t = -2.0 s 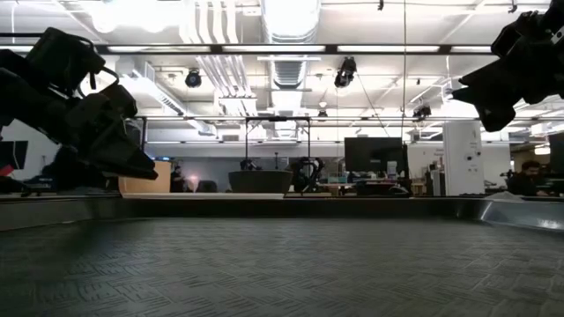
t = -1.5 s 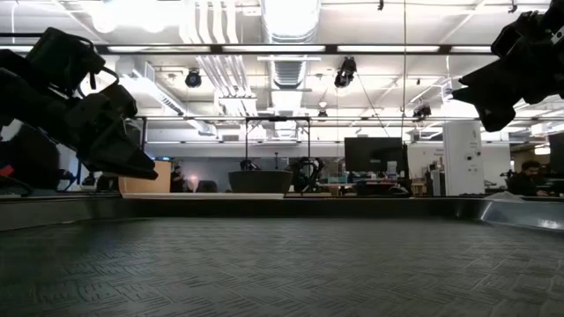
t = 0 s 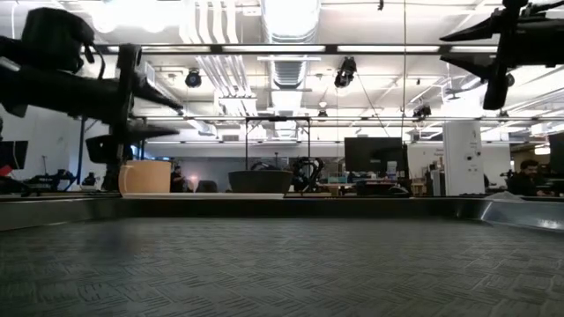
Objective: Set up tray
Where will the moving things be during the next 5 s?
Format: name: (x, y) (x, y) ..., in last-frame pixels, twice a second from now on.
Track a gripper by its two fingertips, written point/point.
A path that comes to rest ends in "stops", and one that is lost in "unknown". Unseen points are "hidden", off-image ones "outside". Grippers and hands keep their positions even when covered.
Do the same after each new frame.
peach mug: (145, 181) (145, 181) (145, 181) (145, 181) (145, 181) (145, 181) (145, 181) (145, 181) (149, 173) (149, 146) (128, 93)
robot's left gripper: (178, 125)/(183, 104) (182, 92)/(186, 73) (197, 88)/(209, 79) (197, 95)/(209, 87) (169, 112)/(182, 108) (153, 121)/(165, 117) (129, 138)/(143, 135) (128, 160)/(142, 158) (129, 172)/(132, 172) (143, 132)/(143, 132) (131, 89)/(131, 89)
robot's right gripper: (440, 42)/(439, 56) (436, 55)/(438, 68) (428, 73)/(432, 85) (423, 89)/(427, 101) (415, 92)/(420, 104) (396, 94)/(402, 104) (378, 108)/(385, 117) (372, 109)/(379, 118) stops

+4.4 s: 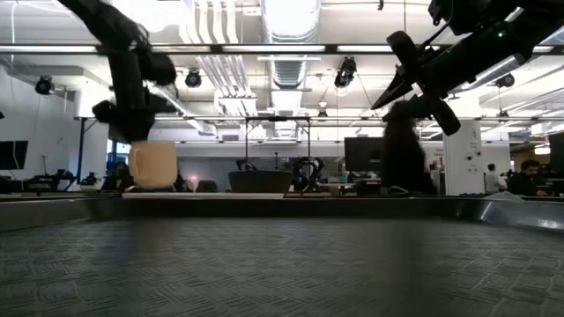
peach mug: (152, 165) (135, 82) (104, 138) (94, 172) stops
white plate: (203, 201) (203, 201) (203, 201) (203, 201) (203, 201) (203, 201) (203, 201) (212, 196) (238, 197) (268, 217) (298, 238)
robot's left gripper: (137, 150)/(138, 150) (145, 79)/(145, 79) (144, 121)/(144, 121) (139, 148)/(136, 148) (156, 90)/(147, 80) (166, 5)/outside (159, 1)/outside (151, 4)/outside (153, 11)/outside (151, 25)/(146, 7) (152, 25)/(147, 6)
robot's right gripper: (372, 110)/(379, 119) (373, 110)/(380, 119) (375, 114)/(382, 124) (373, 124)/(381, 136) (325, 132)/(343, 154) (278, 181)/(298, 201) (256, 194)/(275, 209) (278, 210)/(279, 210) (321, 165)/(321, 165) (387, 132)/(387, 132) (370, 194)/(370, 194)

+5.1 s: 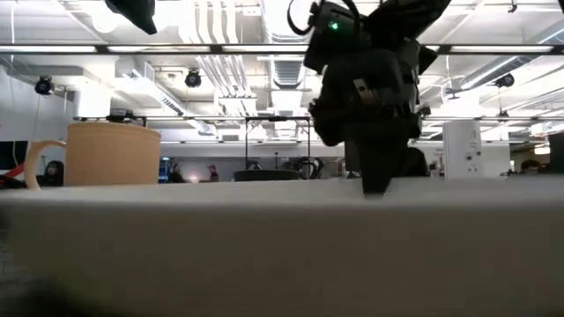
white plate: (304, 242) (300, 257) stops
dark gray bowl: (266, 186) (266, 186) (266, 186) (266, 186) (273, 183) (302, 127) (341, 67) (339, 80) (319, 120) (306, 128) (300, 125)
robot's left gripper: (153, 24)/(148, 5) (155, 23)/(151, 3) (154, 35)/(152, 16) (150, 41)/(154, 23) (152, 43)/(157, 25) (153, 43)/(156, 25) (156, 43)/(159, 27) stops
robot's right gripper: (369, 203)/(370, 204) (330, 158)/(342, 166) (313, 152)/(328, 159) (289, 171)/(303, 178) (297, 188)/(300, 189) (320, 133)/(321, 133) (337, 111)/(337, 111) (325, 126)/(325, 126) (312, 120)/(312, 142) (355, 109)/(349, 141) (385, 136)/(382, 145)

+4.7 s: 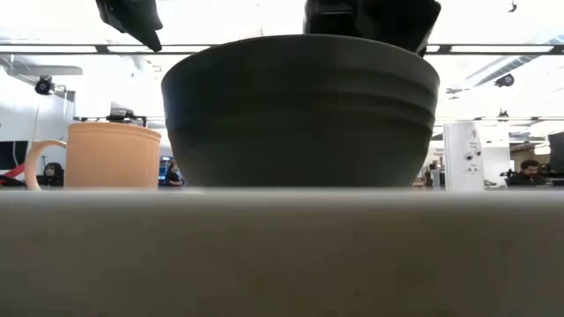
white plate: (300, 257) (300, 257) (282, 257) (265, 257) (251, 257) stops
dark gray bowl: (300, 125) (300, 125) (277, 124) (253, 124) (234, 123) stops
gray cloth napkin: hidden hidden hidden hidden hidden hidden hidden hidden hidden (501, 183) (496, 166)
robot's left gripper: (159, 41)/(161, 25) (159, 42)/(160, 26) (155, 51)/(156, 36) (154, 53)/(155, 38) (155, 52)/(155, 38) (157, 63)/(158, 50) (160, 61)/(160, 47) stops
robot's right gripper: (378, 97)/(367, 127) (436, 180)/(429, 185) (513, 200)/(485, 209) (458, 196)/(433, 207) (483, 181)/(475, 179) (537, 159)/(553, 151) (506, 203)/(525, 197) (488, 220)/(510, 215) (541, 215)/(553, 207) (519, 201)/(519, 201) (492, 142)/(492, 142)

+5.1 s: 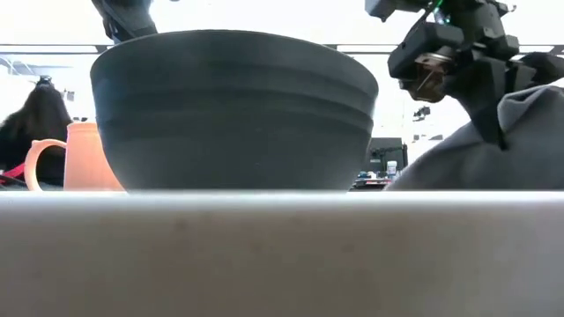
white plate: (251, 257) (251, 257) (251, 257) (251, 257) (251, 257) (251, 257) (251, 257) (246, 257) (222, 256) (207, 255) (207, 255)
dark gray bowl: (234, 123) (234, 123) (234, 123) (234, 123) (234, 123) (234, 123) (234, 123) (232, 124) (217, 127) (209, 129) (209, 129)
gray cloth napkin: (495, 162) (523, 183) (524, 191) (525, 198) (525, 204) (525, 204) (525, 204) (525, 207) (524, 222) (523, 231) (523, 231)
robot's left gripper: (162, 63)/(162, 50) (169, 51)/(171, 35) (170, 29)/(171, 9) (162, 19)/outside (160, 17)/outside (164, 26)/(165, 4) (164, 27)/(165, 5) (163, 30)/(164, 8) (160, 38)/(161, 17) (159, 40)/(160, 20) (155, 37)/(155, 15)
robot's right gripper: (499, 144)/(499, 144) (534, 182)/(534, 182) outside outside (460, 122)/(495, 124) (420, 130)/(442, 138) (441, 81)/(433, 114) outside outside outside (429, 78)/(440, 83)

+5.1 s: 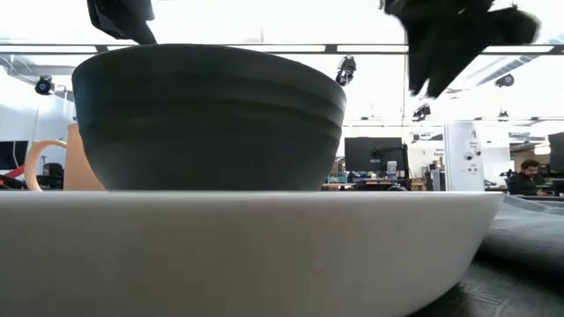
teal-handled utensil: hidden hidden hidden hidden hidden (394, 134) (454, 138) (495, 161) (509, 212) (511, 218) (511, 218)
robot's left gripper: (155, 37)/(155, 15) (157, 52)/(159, 34) (171, 62)/(174, 48) (176, 63)/(181, 51) (176, 61)/(181, 49) (176, 57)/(180, 47) (180, 57)/(184, 46) (184, 59)/(189, 49) (185, 59)/(190, 49) (188, 53)/(193, 42) (181, 57)/(185, 46)
robot's right gripper: (412, 94)/(425, 99) (340, 149)/(367, 152) (324, 191)/(351, 192) (328, 214)/(344, 214) (341, 210)/(342, 210) (386, 126)/(387, 126) (461, 156)/(462, 156) (462, 200)/(464, 200) (462, 209)/(485, 216) (427, 153)/(457, 159) (375, 183)/(395, 186)

